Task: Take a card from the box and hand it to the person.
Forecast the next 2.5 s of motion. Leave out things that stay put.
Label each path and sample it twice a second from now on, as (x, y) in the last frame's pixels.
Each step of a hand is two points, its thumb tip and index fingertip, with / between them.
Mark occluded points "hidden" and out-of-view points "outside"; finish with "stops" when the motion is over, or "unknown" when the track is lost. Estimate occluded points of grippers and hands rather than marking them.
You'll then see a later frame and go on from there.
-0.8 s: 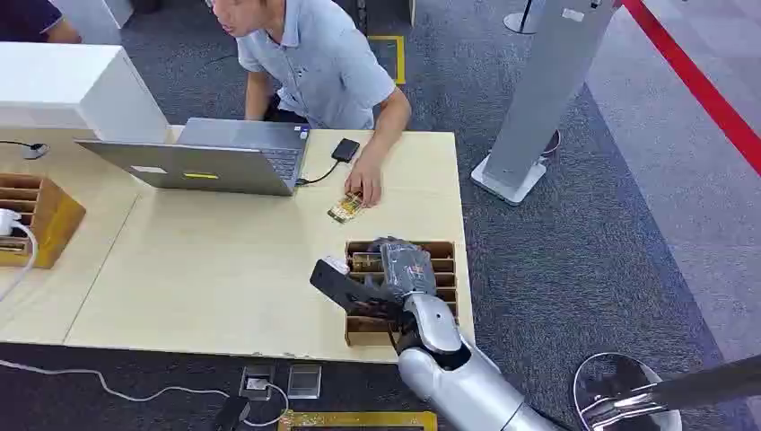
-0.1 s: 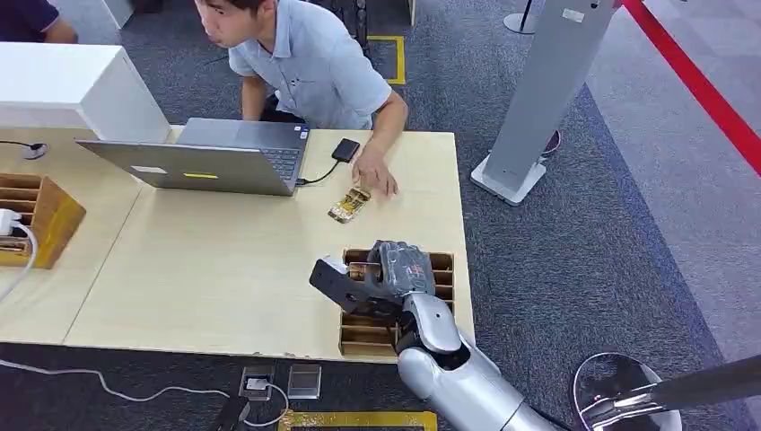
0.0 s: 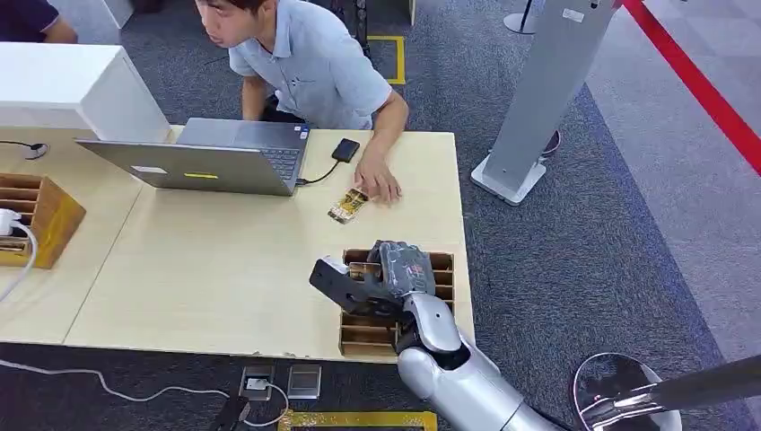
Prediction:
yellow printed card: (369, 271) (368, 268) (371, 253) (375, 213) (367, 167) (355, 180)
robot hand: (371, 279)/(371, 256) (372, 276)/(372, 256) (377, 259)/(378, 243) (384, 217)/(386, 205) (375, 172)/(378, 159) (368, 198)/(369, 166)
human hand: (357, 183)/(371, 195) (358, 188)/(375, 198) (371, 182)/(388, 190) (393, 178)/(410, 188) (354, 167)/(368, 177) (343, 180)/(354, 192)

